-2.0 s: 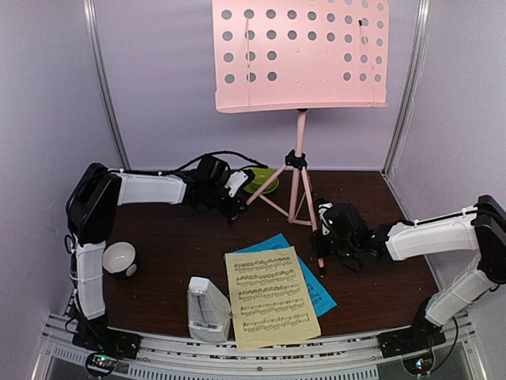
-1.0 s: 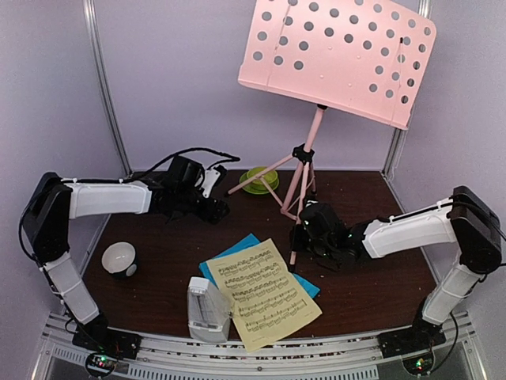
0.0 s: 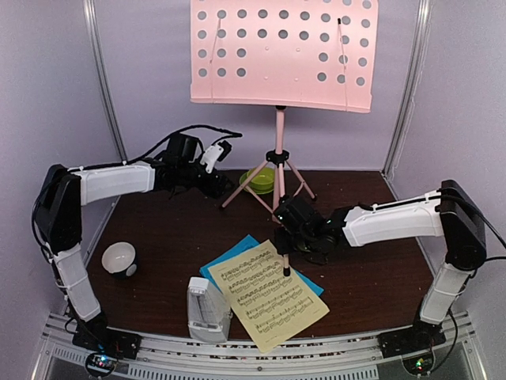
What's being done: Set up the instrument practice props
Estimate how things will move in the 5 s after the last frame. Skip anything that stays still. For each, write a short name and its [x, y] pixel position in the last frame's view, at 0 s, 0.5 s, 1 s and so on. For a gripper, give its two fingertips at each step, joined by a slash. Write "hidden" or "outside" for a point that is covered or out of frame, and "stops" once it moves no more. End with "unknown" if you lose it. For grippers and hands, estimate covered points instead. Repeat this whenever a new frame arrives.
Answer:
yellow sheet music: [267, 294] [269, 294] [267, 292] [254, 280] [254, 279] [250, 276] [227, 260] stops
blue sheet music: [260, 280] [263, 279] [259, 277] [243, 265] [243, 265] [239, 264] [216, 255] [212, 256] stops
left gripper: [229, 191]/[235, 184] [220, 244]/[227, 237] [219, 264]/[226, 258] [203, 249]/[210, 243] [227, 254]/[235, 247] [212, 262]/[220, 254] [184, 257]/[192, 250] [178, 260]/[186, 254] [180, 247]/[186, 243] [183, 239]/[187, 236] [186, 240]/[189, 238]
right gripper: [279, 249]/[289, 249] [281, 248]/[291, 249] [282, 248]/[291, 248] [284, 246]/[293, 247] [284, 245]/[293, 246] [284, 246]/[294, 246] [286, 247]/[295, 247] [285, 251]/[294, 250] [280, 252]/[278, 245] [268, 259]/[260, 246] [245, 276]/[236, 258]

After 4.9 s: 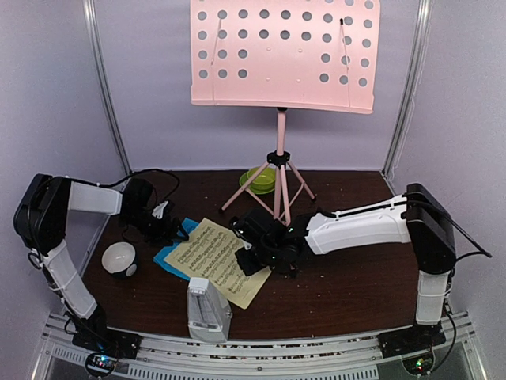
yellow sheet music: [224, 260] [224, 261] [225, 260] [226, 259] [227, 256] [227, 256] [228, 256] [221, 242] [207, 222] [209, 195] [241, 194]
left gripper: [186, 240]/[189, 237] [187, 242]/[190, 240] [191, 243]/[194, 240] [198, 241]/[199, 238] [203, 231]/[205, 228] [202, 234]/[204, 231] [198, 232]/[199, 230] [190, 218]/[192, 215] [178, 205]/[179, 201] [178, 186]/[179, 183] [206, 186]/[207, 183]
right gripper: [246, 275]/[237, 256] [241, 283]/[232, 265] [239, 284]/[230, 266] [239, 284]/[229, 265] [239, 283]/[229, 265] [239, 283]/[229, 265] [239, 283]/[230, 265] [237, 258]/[228, 241] [243, 238]/[230, 221] [265, 206]/[275, 185] [288, 191]/[308, 164]

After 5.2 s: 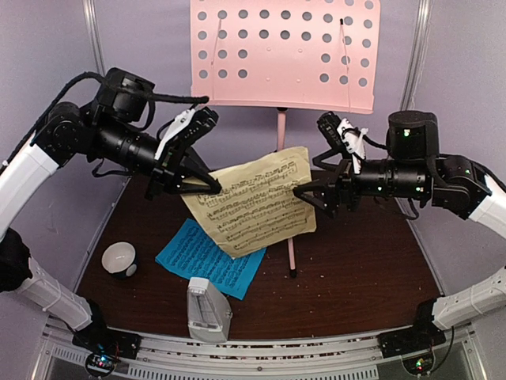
yellow sheet music: [256, 199] [275, 222] [282, 222] [283, 211] [303, 147] [335, 88] [366, 43] [321, 23] [306, 27] [294, 28] [289, 33]
left gripper: [220, 191]/[221, 187] [233, 189]/[234, 185] [239, 193]/[240, 189] [212, 173]/[215, 152] [213, 112]/[211, 100] [220, 78]/[219, 73] [227, 63]/[227, 59] [221, 55]/[221, 51] [225, 57]/[224, 52] [224, 59]/[224, 53] [225, 62]/[224, 52]
right gripper: [294, 191]/[313, 161] [302, 208]/[308, 204] [309, 198]/[311, 195] [316, 188]/[317, 184] [342, 121]/[343, 117] [373, 65]/[375, 61] [402, 24]/[404, 20] [364, 1]/[367, 1] [346, 0]/[349, 0] [333, 0]/[336, 0] [325, 0]/[327, 0]

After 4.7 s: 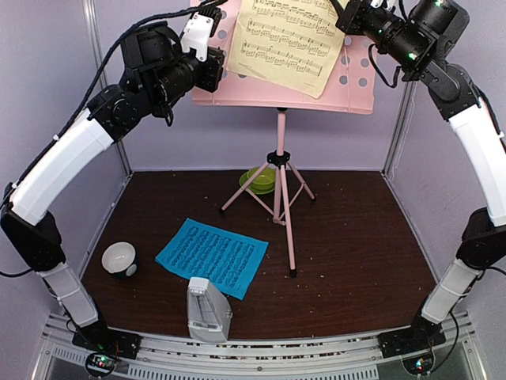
yellow sheet music: [289, 28] [289, 35] [275, 44] [256, 42] [243, 44] [239, 43] stops
left gripper: [224, 60]/[224, 54] [225, 63]/[224, 51] [228, 69]/[229, 52] [229, 70]/[230, 52] [229, 71]/[231, 52] [234, 62]/[228, 53] [236, 54]/[223, 53] [236, 49]/[218, 52] [243, 63]/[227, 62] [249, 73]/[234, 72] [246, 63]/[230, 64]
right gripper: [329, 0]/[331, 0] [323, 0]/[325, 0] [300, 6]/[302, 3] [282, 4]/[284, 1] [269, 5]/[274, 2] [262, 6]/[283, 1] [268, 9]/[299, 3] [281, 13]/[315, 8] [293, 15]/[327, 11] [296, 18]/[330, 13] [300, 24]/[333, 20]

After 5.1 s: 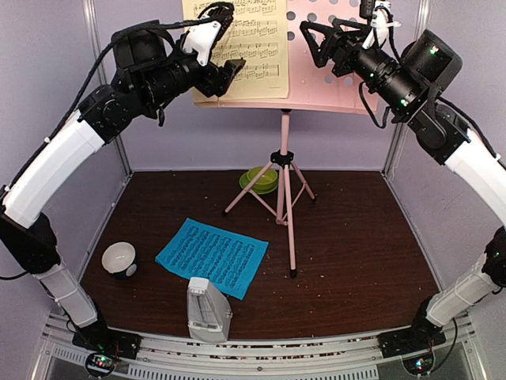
left gripper: [245, 61]/[229, 62] [231, 56]/[226, 54] [226, 56]/[225, 52] [217, 56]/[215, 52] [215, 56]/[214, 52] [214, 56]/[213, 51] [205, 55]/[204, 51] [191, 58]/[190, 54] [201, 63]/[200, 60] [205, 62]/[205, 59] [205, 67]/[205, 64]
right gripper: [300, 25]/[334, 21] [293, 37]/[306, 32] [279, 61]/[282, 57] [281, 68]/[284, 64] [282, 72]/[284, 68] [282, 75]/[285, 71] [285, 79]/[287, 75] [287, 80]/[289, 76] [283, 74]/[285, 71] [277, 70]/[279, 66] [277, 77]/[279, 73]

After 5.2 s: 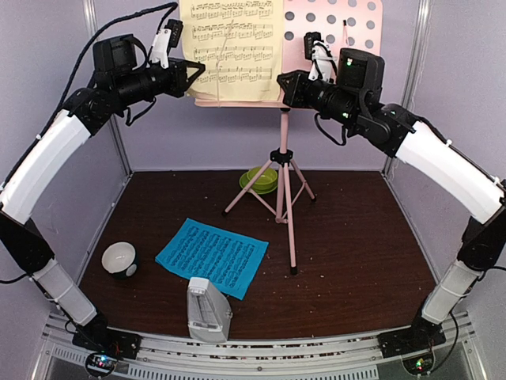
blue sheet music: [213, 257] [213, 257] [213, 257] [213, 257] [213, 257] [213, 257] [213, 257] [213, 257] [218, 251] [222, 249] [225, 249]
left gripper: [205, 69]/[205, 66] [207, 68]/[206, 64] [189, 74]/[188, 69] [171, 150]/[169, 144] [161, 218]/[173, 210] [152, 237]/[176, 228] [151, 243]/[175, 238] [156, 250]/[177, 248] [178, 245]/[192, 240] [186, 231]/[199, 225] [191, 216]/[206, 208]
right gripper: [277, 80]/[279, 76] [287, 71]/[290, 67] [306, 74]/[310, 70] [309, 147]/[312, 143] [278, 216]/[282, 212] [245, 248]/[251, 246] [237, 262]/[239, 259] [238, 274]/[236, 264] stops

